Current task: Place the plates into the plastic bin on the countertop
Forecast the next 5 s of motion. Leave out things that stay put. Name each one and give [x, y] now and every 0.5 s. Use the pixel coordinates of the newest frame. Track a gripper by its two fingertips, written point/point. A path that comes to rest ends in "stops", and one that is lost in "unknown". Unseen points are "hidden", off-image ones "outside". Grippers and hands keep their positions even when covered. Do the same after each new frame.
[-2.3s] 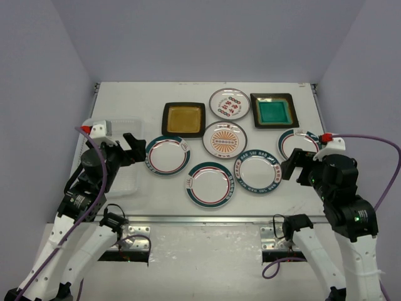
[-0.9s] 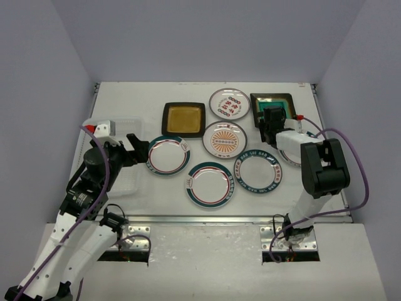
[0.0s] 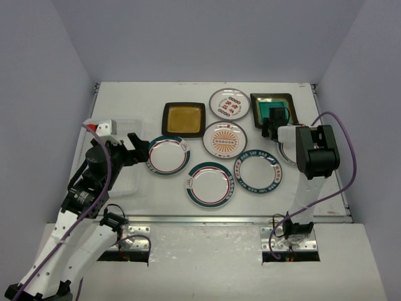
square teal plate with dark rim: [274, 111] [275, 107] [276, 104] [273, 97] [266, 82] [195, 115] [122, 152] [113, 149] [112, 153] [111, 156] [111, 156]
robot's left gripper: [124, 144]/[147, 142] [124, 144]/[147, 142] [124, 144]/[148, 142] [125, 144]/[148, 143] [119, 144]/[143, 141] [77, 131]/[102, 119] [64, 140]/[91, 127] [63, 147]/[90, 135] [67, 146]/[94, 134] [69, 149]/[96, 137] [100, 156]/[124, 149]
robot's right gripper: [265, 122]/[265, 128] [265, 121]/[265, 121] [270, 114]/[270, 114] [272, 111]/[272, 111] [261, 98]/[261, 98] [179, 137]/[179, 137] [140, 158]/[140, 158] [128, 156]/[128, 156] [120, 154]/[127, 157] [119, 149]/[134, 155] [171, 98]/[188, 106]

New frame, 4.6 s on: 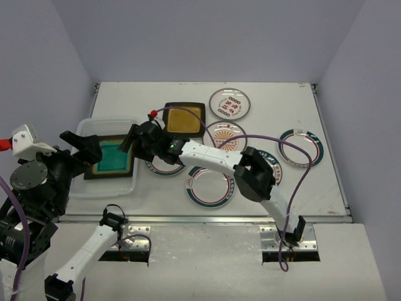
square yellow plate with dark rim: [184, 120] [184, 120] [184, 120] [184, 120] [183, 120] [183, 120] [182, 120] [183, 115] [182, 108] [176, 107] [134, 159]
robot's left gripper: [69, 149]/[96, 137] [103, 157]/[127, 150] [105, 151]/[129, 145] [105, 151]/[129, 145] [105, 151]/[129, 145] [107, 150]/[130, 145] [104, 151]/[127, 146] [101, 152]/[124, 146] [100, 152]/[123, 146] [94, 155]/[116, 147] [76, 164]/[94, 153]
robot's right gripper: [120, 148]/[135, 154] [178, 95]/[195, 103] [202, 112]/[216, 115] [200, 119]/[212, 122] [200, 116]/[210, 119] [199, 119]/[205, 121] [199, 119]/[200, 119] [198, 114]/[198, 114] [209, 100]/[209, 100] [201, 99]/[201, 99] [154, 148]/[154, 148]

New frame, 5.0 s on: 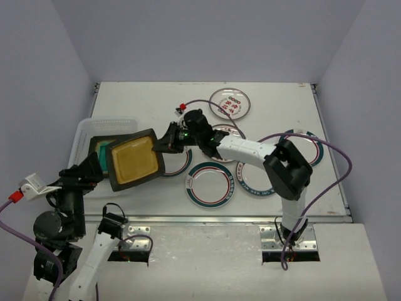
square yellow plate with dark rim: [135, 160] [118, 152] [114, 151] [113, 152] [111, 154] stops
round plate with green and red rim: [210, 185] [210, 185] [210, 185] [210, 185] [210, 185] [210, 185] [210, 185] [210, 185] [209, 184] [208, 175] [200, 164]
robot's left gripper: [76, 164]/[94, 153] [75, 165]/[94, 152] [73, 168]/[90, 154] [74, 168]/[91, 154] [73, 168]/[90, 154] [101, 149]/[123, 139] [115, 144]/[138, 139] [121, 143]/[143, 140] [122, 143]/[145, 140] [139, 145]/[159, 145] [156, 149]/[173, 149]
robot's right gripper: [154, 148]/[154, 148] [136, 147]/[136, 147] [128, 146]/[128, 146] [120, 139]/[127, 143] [116, 128]/[133, 134] [180, 134]/[197, 134] [230, 179]/[248, 177] [233, 197]/[246, 199] [229, 190]/[230, 191] [232, 186]/[232, 186] [224, 164]/[224, 164]

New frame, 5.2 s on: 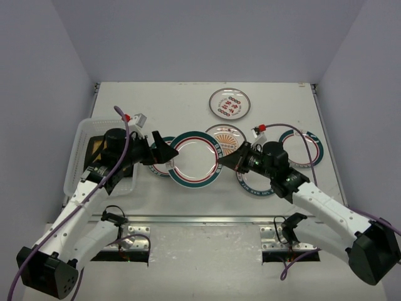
round plate with green and red rim: [194, 159] [191, 156] [166, 143] [112, 122] [112, 145] [112, 156] stops
round plate with green and red rim: [169, 157] [169, 157] [169, 157] [169, 157] [169, 157] [169, 157] [174, 152] [180, 147] [181, 143] [170, 149] [101, 141]
robot's left gripper: [161, 151]/[177, 152] [170, 149]/[170, 149] [150, 133]/[150, 133] [80, 130]/[80, 130] [94, 160]/[94, 160] [92, 173]/[101, 152] [77, 148]/[92, 128] [118, 141]/[138, 134] [147, 145]/[162, 143] [151, 142]/[151, 142] [84, 149]/[84, 149]
robot's right gripper: [219, 161]/[219, 161] [213, 157]/[213, 157] [208, 140]/[216, 145] [209, 153]/[220, 159] [201, 179]/[212, 183] [190, 172]/[204, 179] [183, 160]/[189, 165] [198, 166]/[198, 166] [200, 153]/[200, 153] [194, 149]/[200, 154] [221, 139]/[232, 144]

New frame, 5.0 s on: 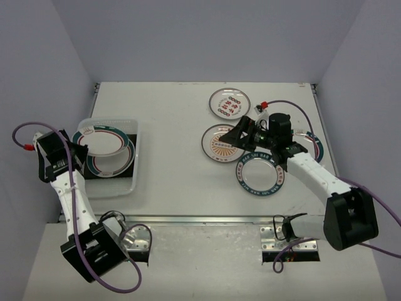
round plate with green and red rim: [101, 141] [108, 158] [112, 156] stops
white plate with red characters: [229, 103] [229, 103] [229, 103] [229, 103] [230, 103] [227, 103] [221, 101] [203, 102] [191, 118] [102, 121] [105, 156]
robot's left gripper: [84, 149]/[84, 149] [84, 171]/[93, 150] [90, 173]/[102, 154] [104, 137]/[121, 126] [119, 136]/[136, 129] [130, 136]/[145, 129] [149, 127]/[164, 122] [171, 108]/[183, 103] [176, 111]/[176, 111] [81, 133]/[81, 133] [85, 161]/[90, 151]
robot's right gripper: [221, 139]/[232, 144] [234, 135]/[243, 143] [240, 113]/[252, 123] [249, 96]/[261, 106] [248, 107]/[252, 111] [242, 107]/[243, 108] [239, 105]/[239, 105] [223, 110]/[223, 110] [214, 120]/[214, 120] [227, 129]/[236, 136] [230, 133]/[240, 138]

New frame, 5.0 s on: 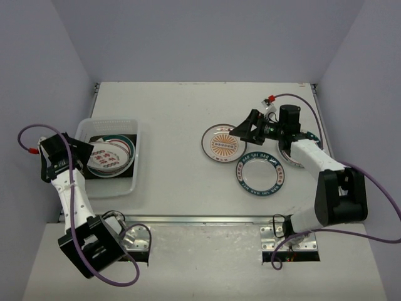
white plate with red characters: [105, 156] [108, 156] [111, 154] [111, 150] stops
plate with orange sunburst: [224, 143] [224, 143] [224, 143] [224, 143] [216, 145] [211, 139] [208, 136] [192, 130] [140, 123] [106, 141] [108, 151]
robot's left gripper: [84, 162]/[90, 149] [86, 167]/[98, 148] [95, 166]/[108, 149] [92, 162]/[107, 144] [117, 139]/[132, 129] [163, 147]/[179, 142] [178, 147]/[191, 143] [182, 137]/[182, 136] [112, 136]/[112, 135] [98, 154]/[98, 153] [99, 170]/[111, 151]
robot's right gripper: [231, 133]/[240, 138] [232, 124]/[246, 128] [233, 128]/[248, 132] [234, 133]/[248, 137] [236, 145]/[236, 145] [233, 142]/[233, 142] [229, 139]/[229, 139] [226, 141]/[226, 142] [228, 137]/[232, 143] stops

